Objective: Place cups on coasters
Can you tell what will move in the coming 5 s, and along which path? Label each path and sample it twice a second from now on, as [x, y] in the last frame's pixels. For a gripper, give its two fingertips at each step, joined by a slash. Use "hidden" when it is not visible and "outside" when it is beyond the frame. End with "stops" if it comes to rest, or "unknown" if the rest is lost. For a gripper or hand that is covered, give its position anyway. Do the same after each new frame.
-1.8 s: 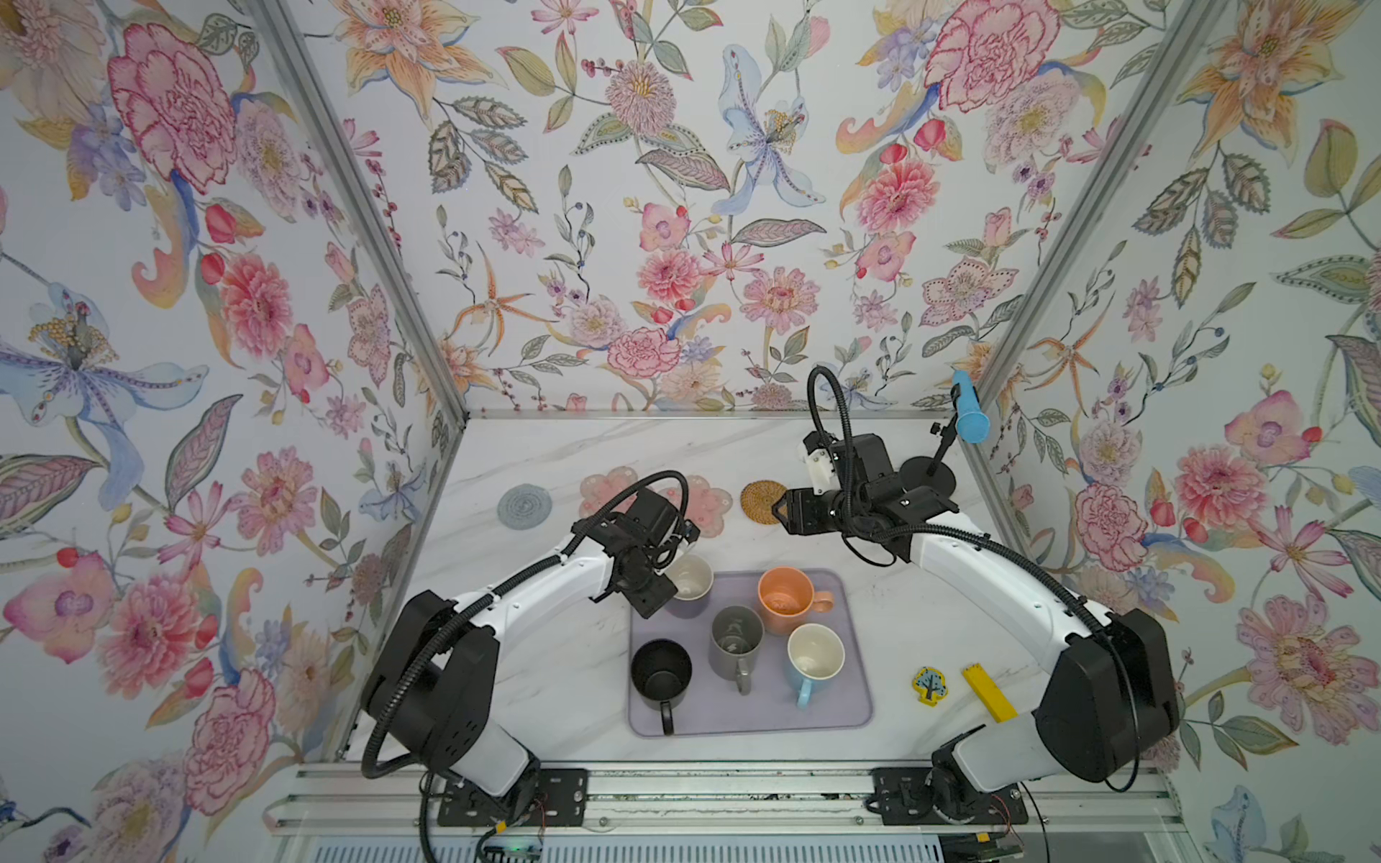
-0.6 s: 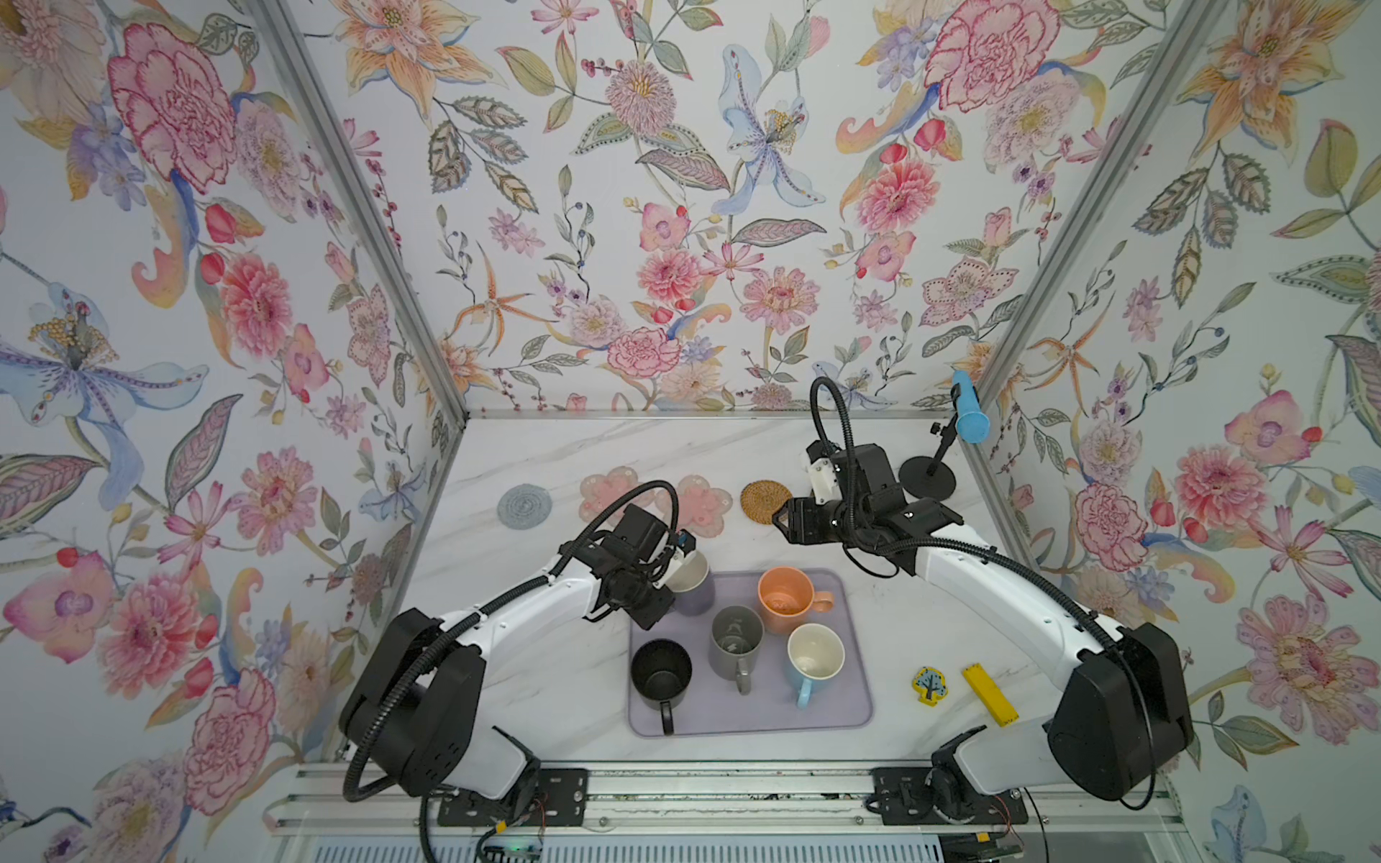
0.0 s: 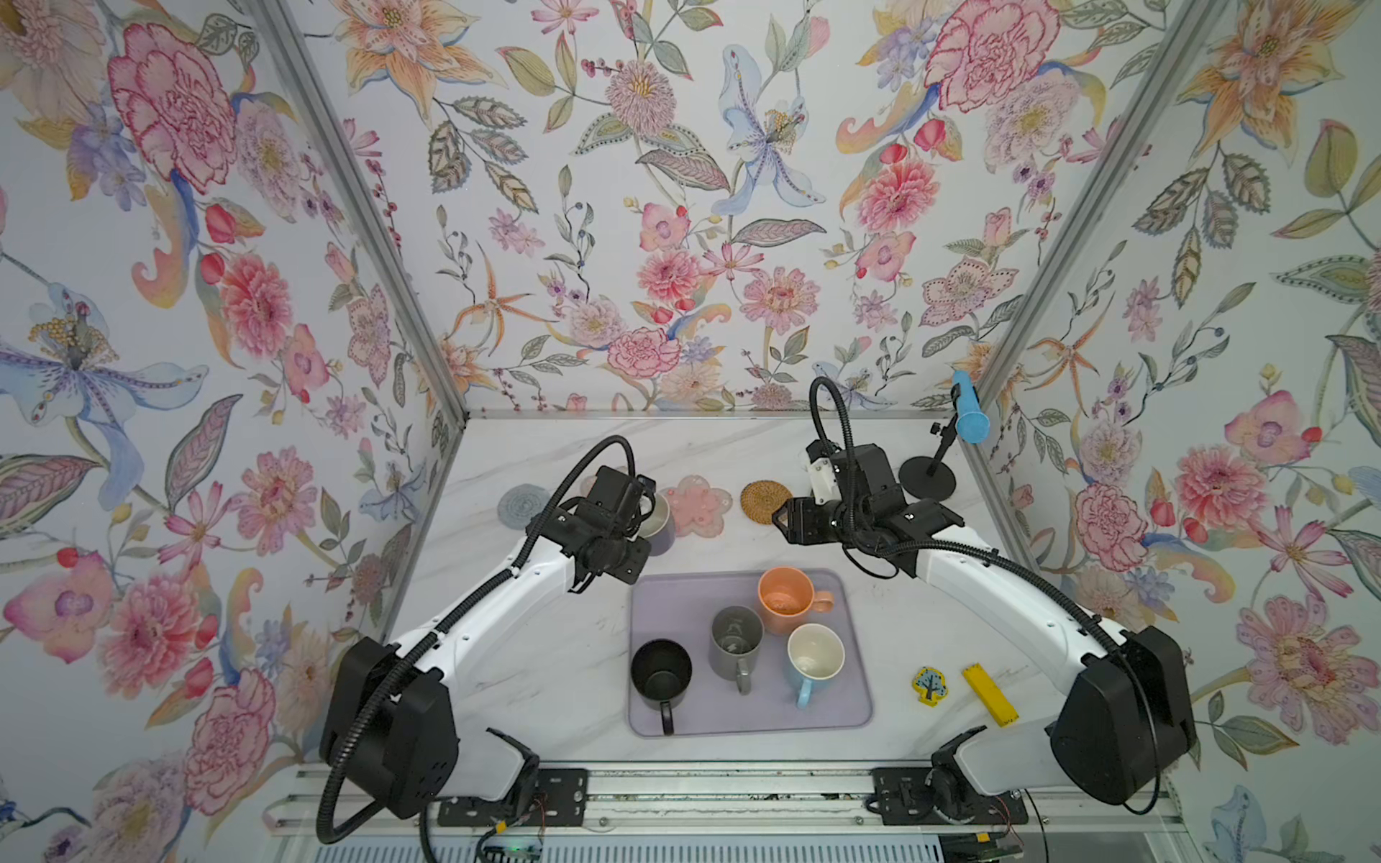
lavender mug with cream interior: [649, 524] hidden hidden hidden hidden hidden hidden hidden hidden [524, 503] [524, 503]
left gripper: [632, 550]/[645, 550] [571, 518]/[585, 518] [530, 496]/[545, 496] [521, 492]/[536, 492] [520, 503]/[535, 503] [518, 511]/[533, 511] stops

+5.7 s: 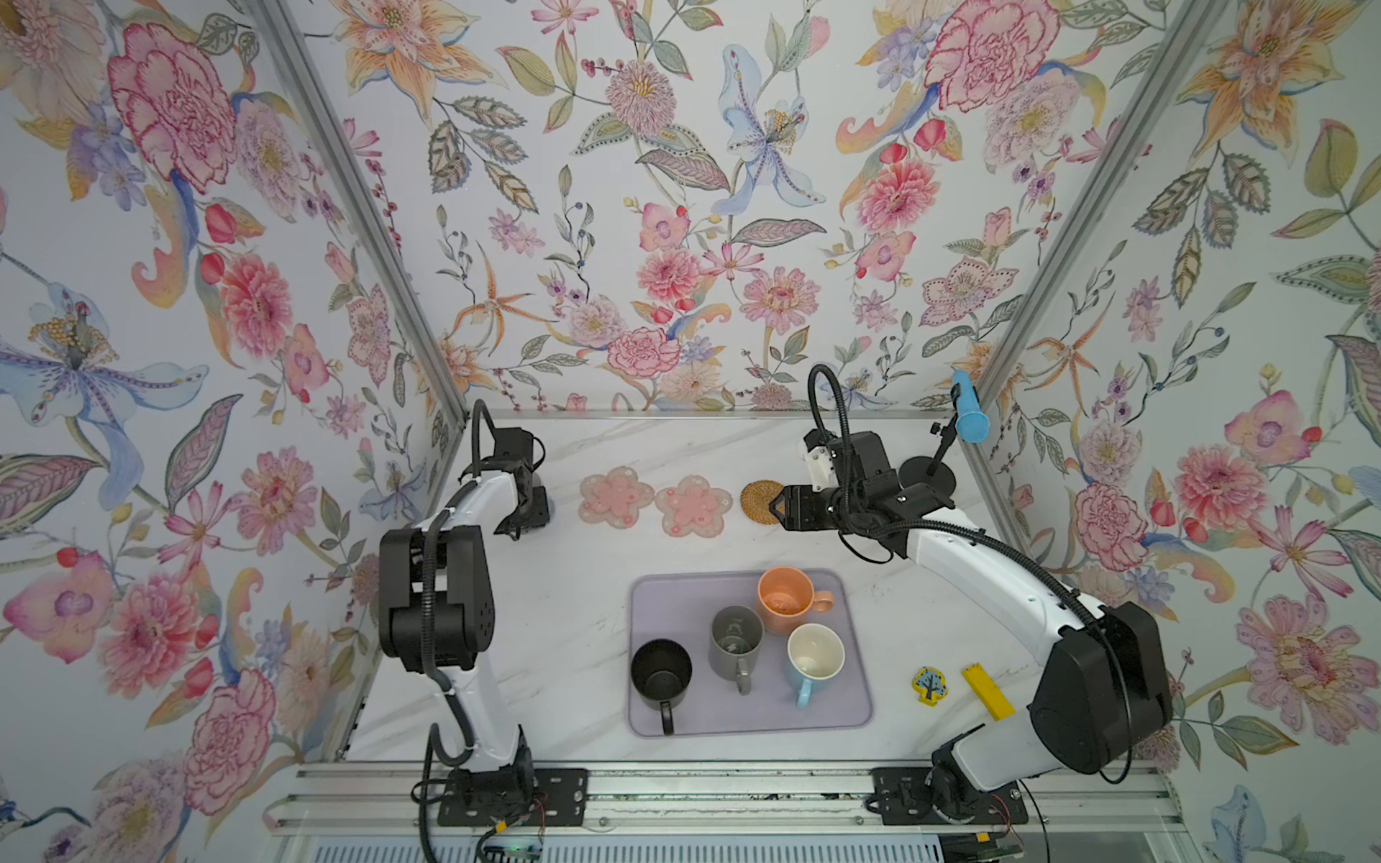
left gripper: [516, 520]/[537, 518] [514, 521]/[539, 518] [522, 522]/[547, 516] [554, 519]/[573, 509] [585, 517]/[600, 501] [608, 517]/[619, 497] [606, 521]/[617, 502] [603, 525]/[615, 505] stops
right gripper: [779, 524]/[770, 505] [783, 524]/[774, 504] [791, 531]/[782, 509] [810, 555]/[801, 534] [829, 580]/[821, 558] [841, 605]/[833, 584] [832, 622]/[825, 603] [827, 616]/[821, 600] [823, 609]/[816, 596] [820, 607]/[814, 594] [820, 619]/[821, 605]

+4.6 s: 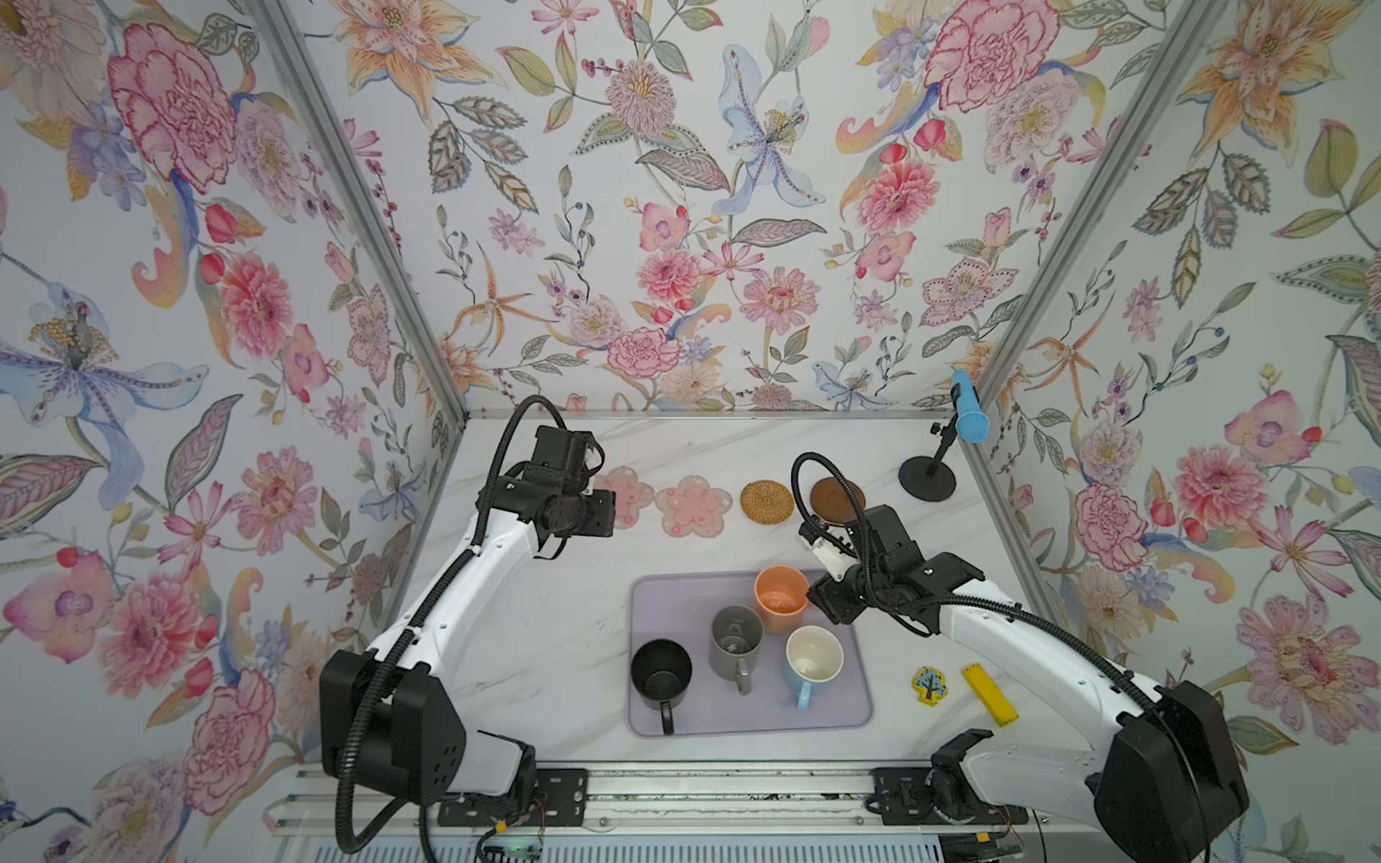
orange mug: [783, 598] [790, 600] [783, 598] [783, 598] [782, 597] [777, 595] [775, 593] [777, 591] [797, 573] [817, 542] [831, 507]
right gripper: [820, 606]/[814, 593] [820, 621]/[822, 606] [823, 609]/[826, 592] [820, 605]/[823, 591] [813, 606]/[818, 594] [807, 612]/[812, 600] [803, 614]/[809, 603] [803, 611]/[809, 600] [822, 593]/[829, 583] [839, 564]/[846, 555] [845, 532]/[854, 524]

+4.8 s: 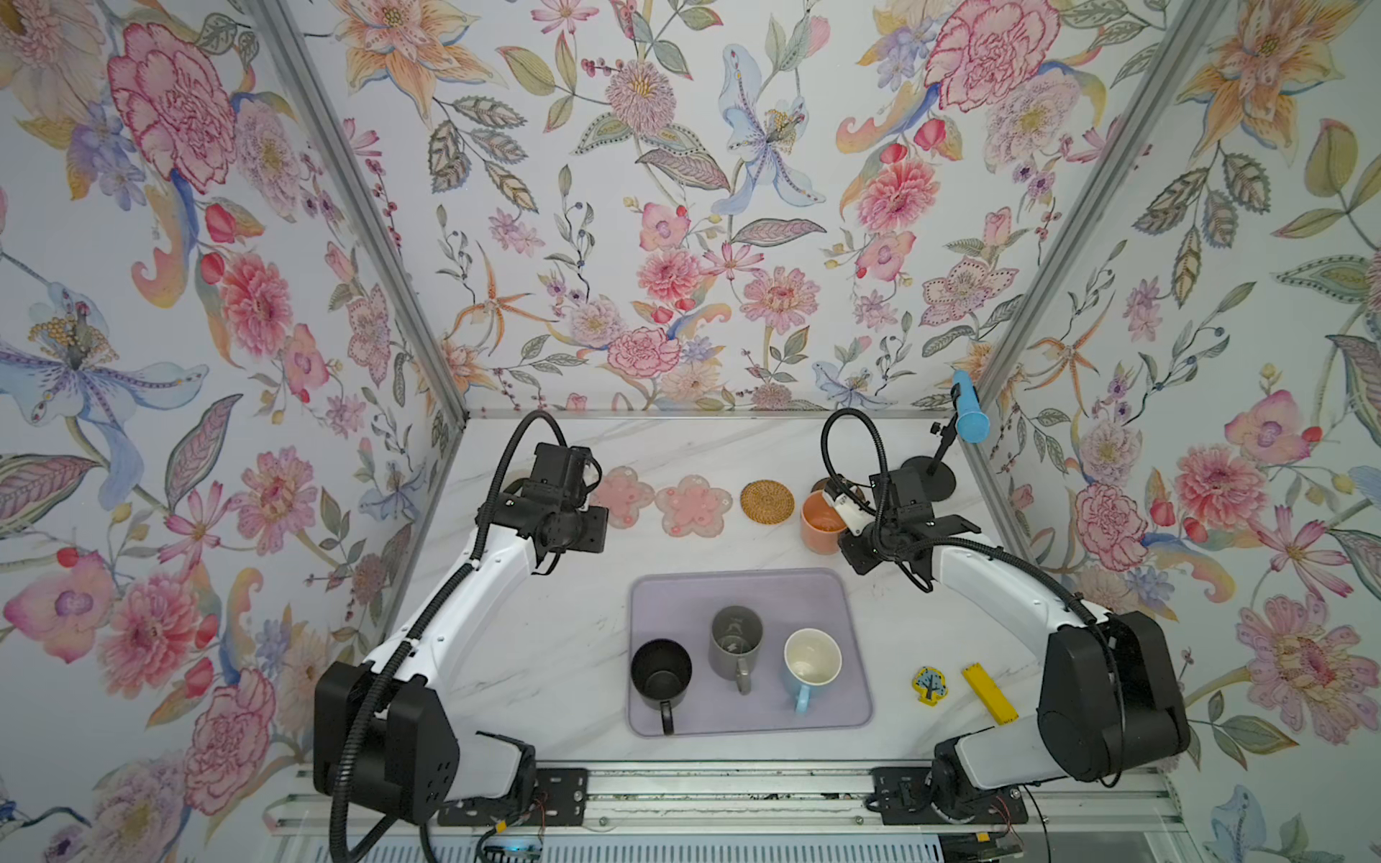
orange mug: [826, 522] [837, 485] [844, 481] stops
left gripper: [593, 546]/[606, 524] [600, 546]/[613, 526] [602, 548]/[615, 529] [604, 550]/[617, 530] [604, 546]/[617, 526] [604, 548]/[617, 529] [601, 546]/[614, 525] [596, 552]/[609, 530] [602, 583]/[613, 559] [623, 638]/[636, 612] [634, 693]/[652, 671]
right gripper: [844, 546]/[852, 537] [846, 511]/[857, 505] [848, 507]/[859, 501] [848, 507]/[859, 501] [848, 509]/[859, 503] [850, 509]/[861, 503] [849, 511]/[863, 501] [857, 501]/[859, 480] [864, 498]/[858, 470] [858, 519]/[852, 491] [852, 526]/[846, 499]

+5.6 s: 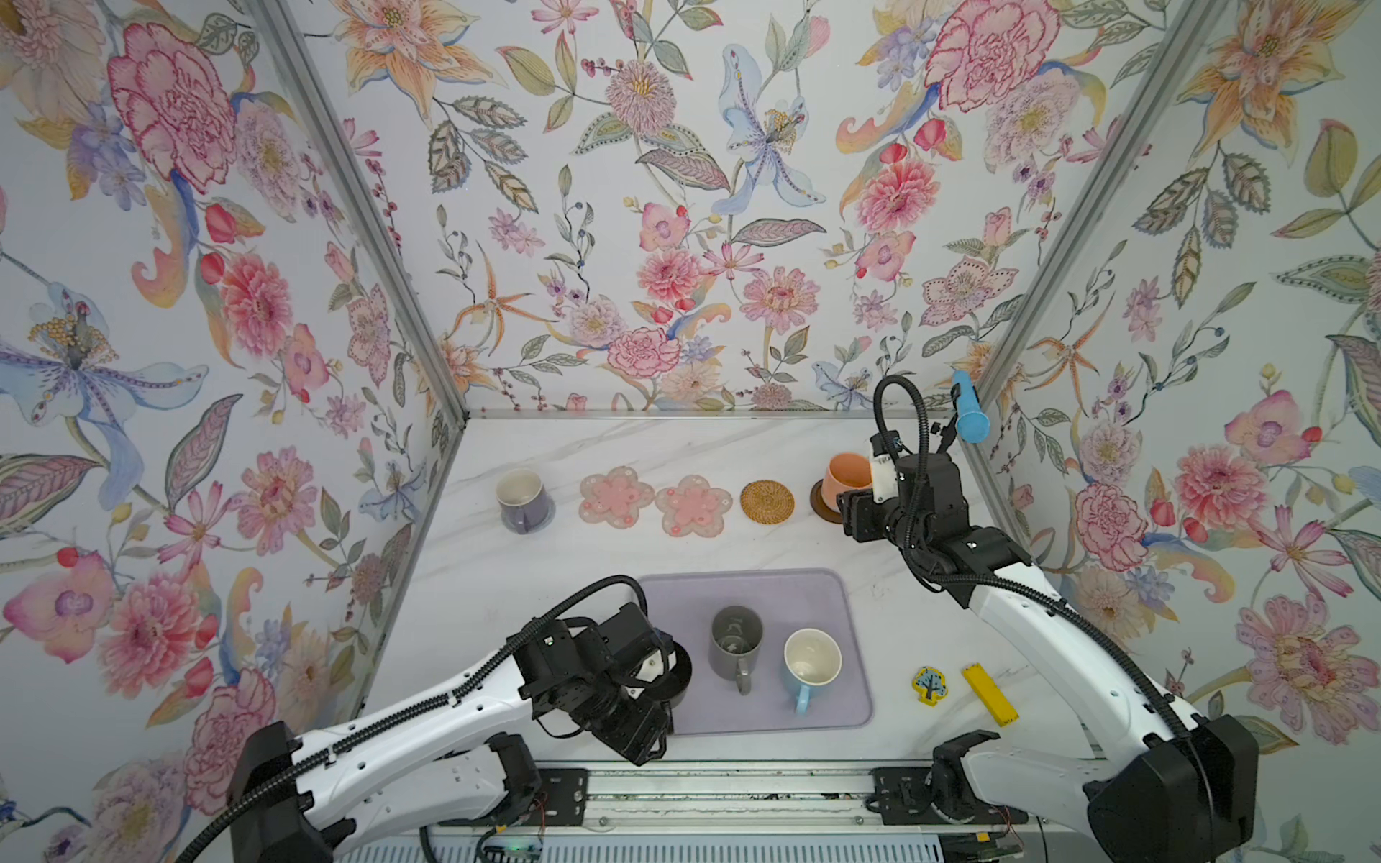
black mug: [662, 675] [662, 675] [677, 667] [667, 667] [659, 659] [658, 656] [657, 655] [649, 649] [652, 647] [664, 632] [660, 612]
left gripper: [643, 755]/[667, 738] [657, 735]/[681, 724] [666, 717]/[682, 713] [651, 710]/[664, 708] [641, 704]/[654, 702] [641, 705]/[654, 703] [640, 705]/[653, 703] [637, 703]/[649, 701] [638, 702]/[651, 699] [649, 688]/[662, 686] [645, 665]/[658, 663]

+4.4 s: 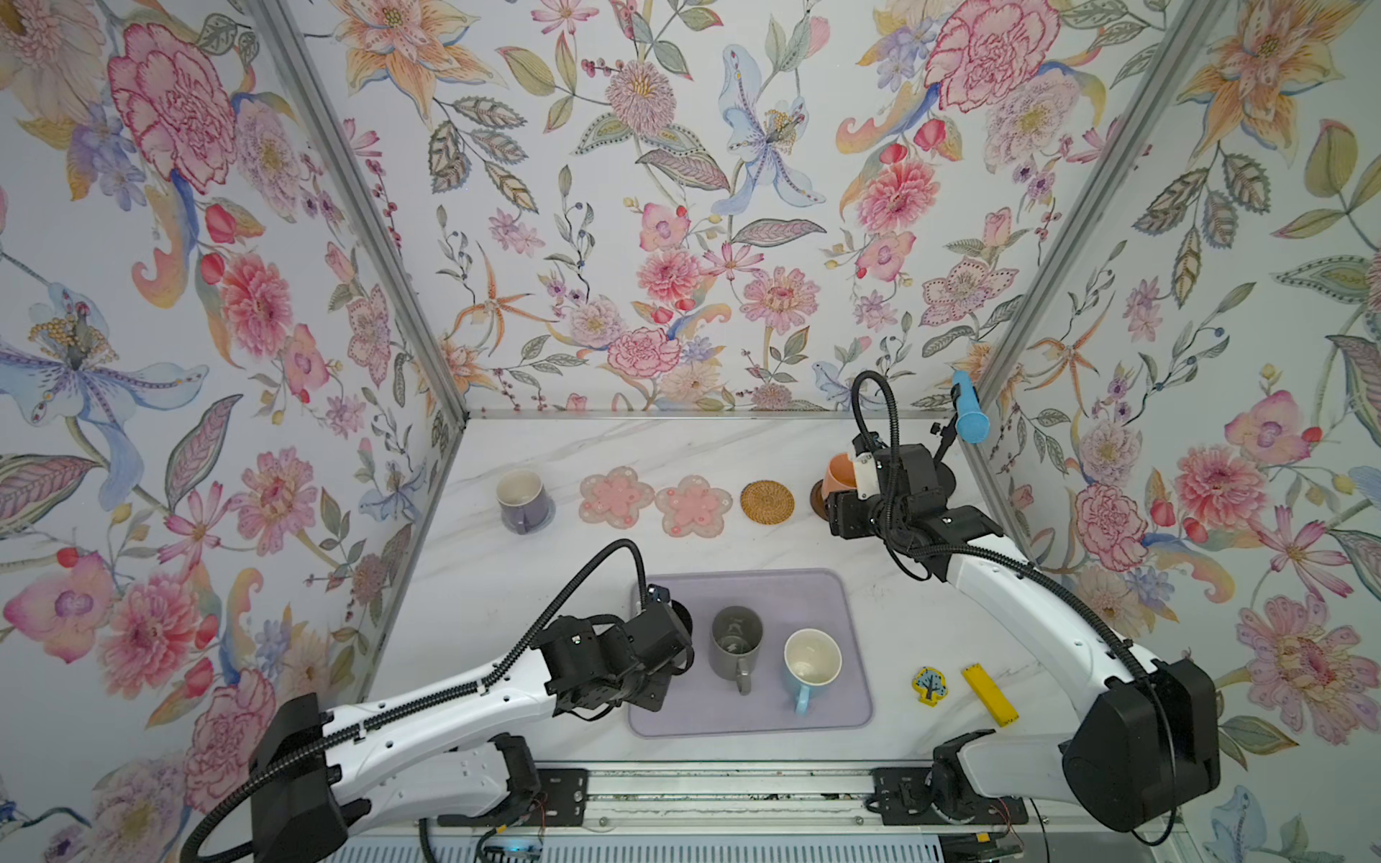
black mug: [665, 634] [662, 617] [647, 578] [632, 540] [617, 498] [613, 473] stops
left gripper: [649, 690]/[662, 688] [647, 671]/[660, 669] [633, 630]/[646, 628] [619, 588]/[631, 588] [608, 545]/[621, 545] [607, 517]/[620, 517] [607, 508]/[620, 508] stops

